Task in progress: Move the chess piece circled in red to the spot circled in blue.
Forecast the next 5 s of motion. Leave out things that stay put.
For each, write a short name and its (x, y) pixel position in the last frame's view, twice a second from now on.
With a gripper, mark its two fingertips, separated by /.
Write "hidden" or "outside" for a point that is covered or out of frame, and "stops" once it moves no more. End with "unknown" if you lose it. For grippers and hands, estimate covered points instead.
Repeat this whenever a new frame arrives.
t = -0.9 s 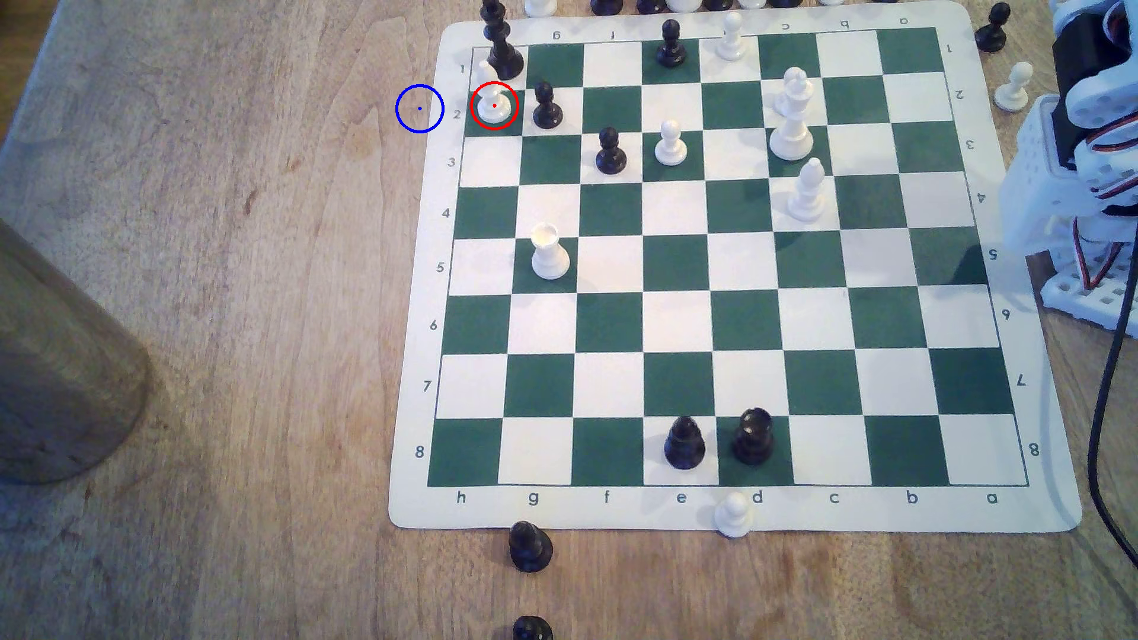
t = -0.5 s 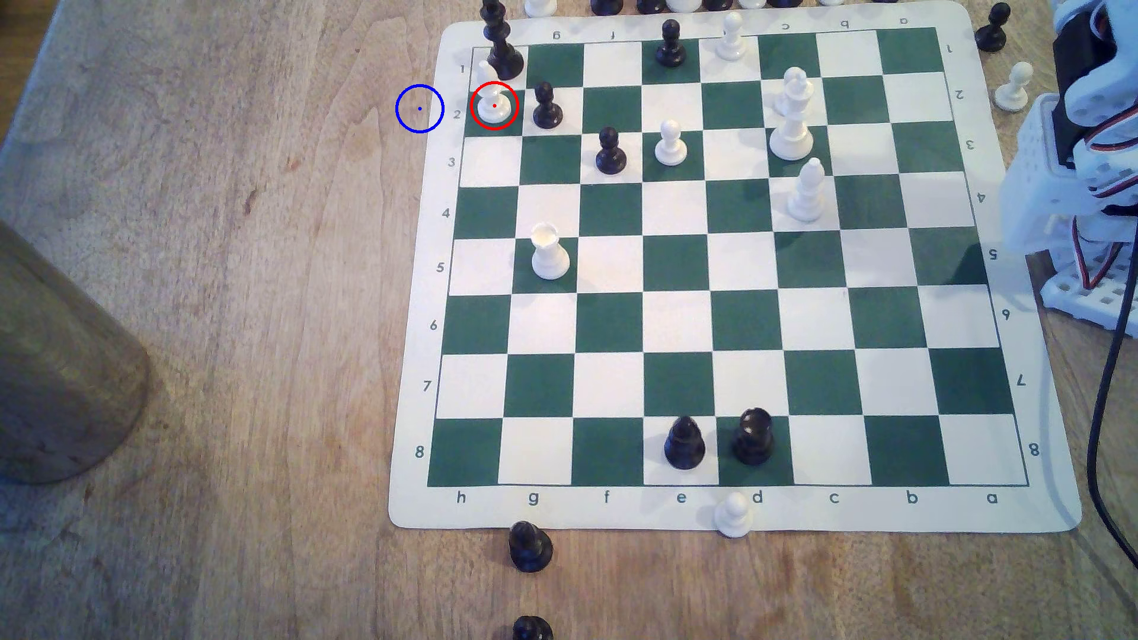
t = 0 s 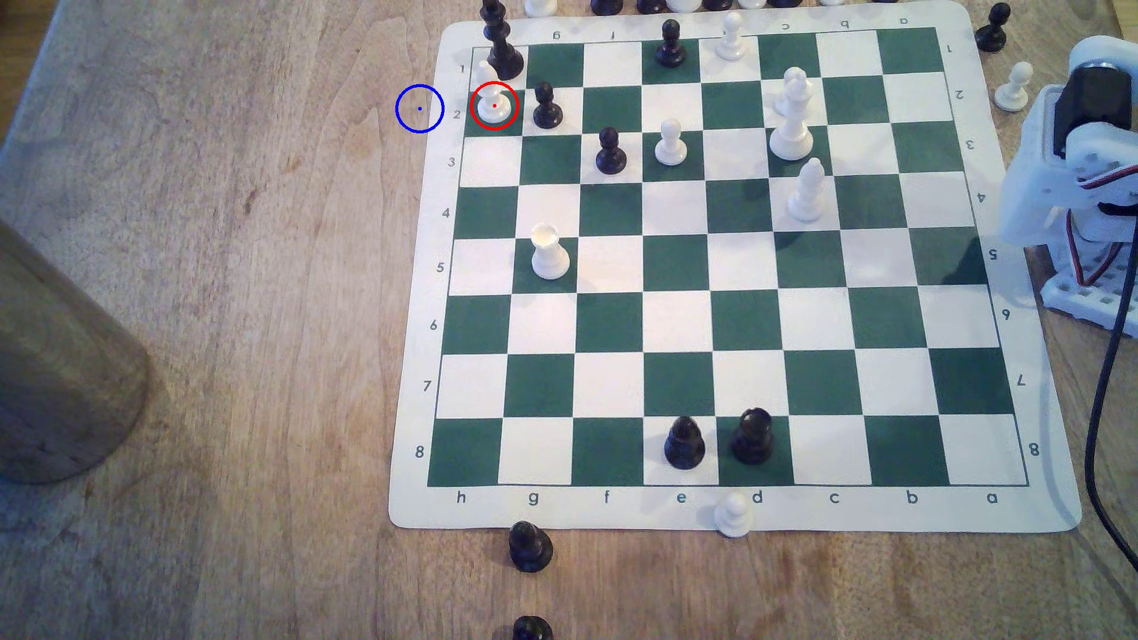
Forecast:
gripper: outside outside outside outside (530, 10)/(518, 25) (509, 51)/(495, 69) (495, 53)/(480, 72) (502, 58)/(487, 76) (496, 64)/(482, 81) (493, 81)/(483, 94) (494, 81)/(485, 91)

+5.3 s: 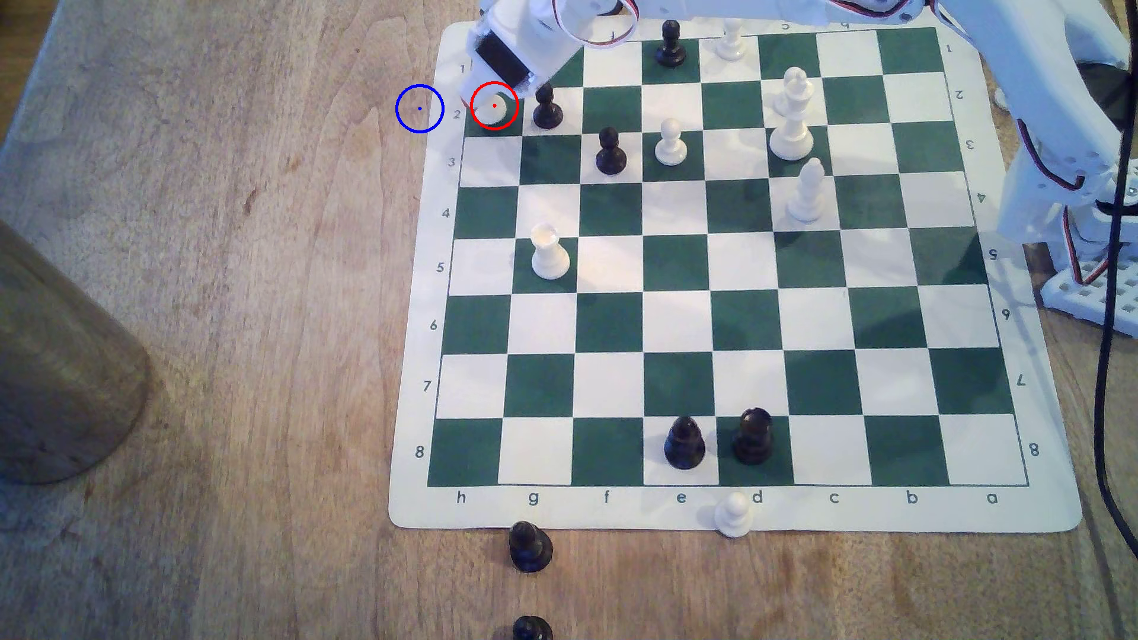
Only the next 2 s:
white chess bishop: (487, 94) (427, 66) (427, 86) (433, 95) (434, 96)
gripper: (487, 83)/(478, 93) (425, 49)/(417, 59) (430, 73)/(422, 83) (437, 70)/(429, 80) (442, 79)/(435, 89)

